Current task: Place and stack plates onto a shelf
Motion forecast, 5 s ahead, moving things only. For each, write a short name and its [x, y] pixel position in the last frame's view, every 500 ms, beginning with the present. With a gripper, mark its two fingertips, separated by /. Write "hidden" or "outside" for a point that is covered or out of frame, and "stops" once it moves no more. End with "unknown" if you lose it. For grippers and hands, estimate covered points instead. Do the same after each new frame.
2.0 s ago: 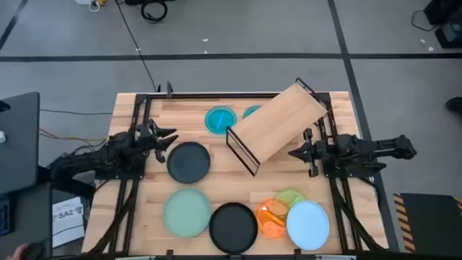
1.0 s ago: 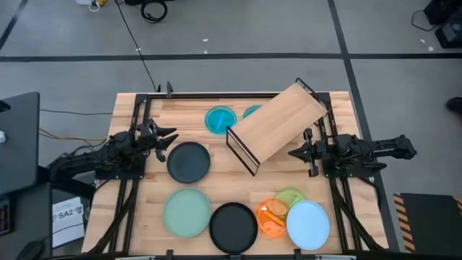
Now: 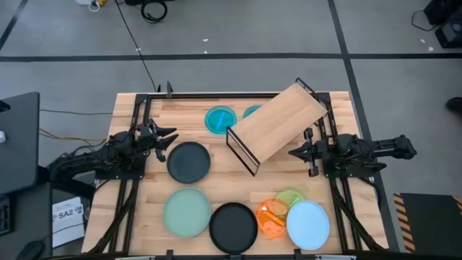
robot's right gripper: [288, 152]/[288, 152] [293, 147]/[292, 145] [299, 146]/[296, 138] [308, 150]/[303, 141] [301, 169]/[297, 162] [303, 192]/[301, 186] [308, 201]/[307, 195] [307, 204]/[307, 197] [308, 208]/[307, 201] stops

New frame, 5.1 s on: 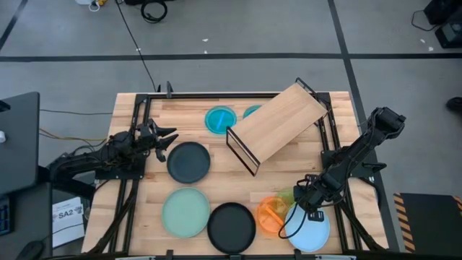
light blue plate: [308, 227] [308, 227] [310, 224] [291, 199] [280, 171] [274, 139] [270, 129] [268, 126] [266, 129] stops
robot's right gripper: [308, 205]/[308, 204] [309, 206]/[309, 205] [311, 201]/[311, 201] [299, 182]/[300, 181] [291, 159]/[291, 159] [289, 128]/[290, 128] [284, 115]/[284, 115] [281, 116]/[282, 115] [279, 117]/[280, 117] stops

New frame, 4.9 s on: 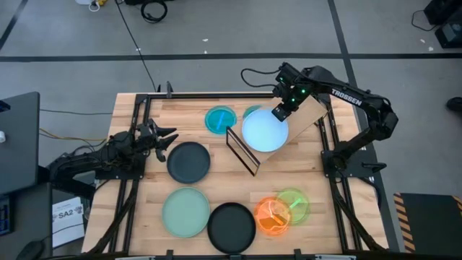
robot's right gripper: [278, 117]/[280, 116] [278, 116]/[281, 113] [280, 110]/[283, 107] [287, 115]/[290, 111] [293, 142]/[295, 139] [287, 173]/[288, 168] [288, 193]/[289, 189] [288, 199]/[289, 195] [285, 202]/[286, 198] [283, 206]/[284, 202] [284, 208]/[285, 203]

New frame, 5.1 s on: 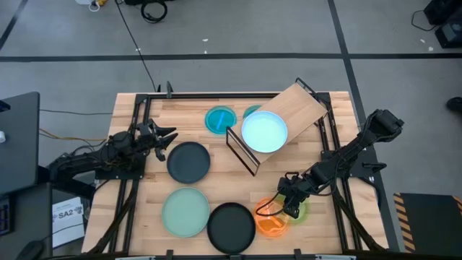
translucent orange plate: [272, 218] [274, 220] [277, 222] [279, 222] [279, 211] [273, 186] [279, 151] [287, 128] [292, 118] [297, 107] [299, 104]
robot's right gripper: [284, 207]/[285, 203] [284, 206]/[284, 205] [284, 205]/[284, 205] [284, 205]/[284, 205] [286, 194]/[286, 194] [281, 172]/[281, 172] [294, 140]/[294, 140] [304, 101]/[304, 100] [310, 91]/[310, 91] [313, 92]/[314, 92] [313, 97]/[313, 96]

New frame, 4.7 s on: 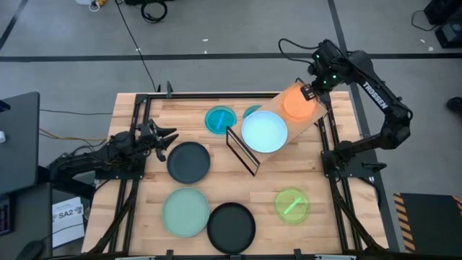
robot's left gripper: [177, 129]/[179, 134] [177, 130]/[179, 135] [177, 130]/[179, 135] [177, 130]/[179, 135] [177, 130]/[179, 135] [177, 128]/[178, 133] [175, 123]/[177, 128] [186, 122]/[189, 127] [188, 124]/[191, 129] [186, 134]/[188, 138] [185, 138]/[187, 143]
robot's right gripper: [314, 93]/[314, 93] [312, 97]/[312, 97] [311, 97]/[312, 96] [311, 97]/[313, 96] [309, 98]/[314, 95] [309, 98]/[315, 95] [311, 98]/[317, 95] [302, 113]/[306, 109] [298, 135]/[302, 131] [290, 145]/[293, 140] [288, 154]/[290, 148]

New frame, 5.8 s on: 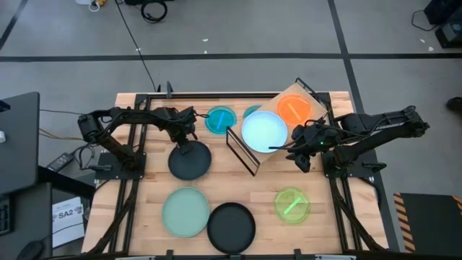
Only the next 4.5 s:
dark gray plate: [190, 160] [192, 160] [193, 160] [192, 153] [192, 145] [195, 136] [206, 119] [205, 96] [200, 83] [200, 83]
robot's left gripper: [184, 143]/[186, 146] [184, 144]/[185, 145] [183, 144]/[184, 145] [180, 138]/[180, 139] [175, 130]/[176, 131] [179, 124]/[179, 125] [190, 111]/[190, 111] [182, 90]/[182, 91] [177, 81]/[178, 81] [178, 81]/[178, 81]
robot's right gripper: [287, 158]/[289, 153] [286, 156]/[288, 150] [281, 151]/[283, 145] [277, 139]/[280, 133] [271, 116]/[274, 111] [271, 104]/[275, 99] [270, 101]/[274, 97] [248, 94]/[253, 89] [229, 91]/[233, 85] [221, 85]/[226, 80]

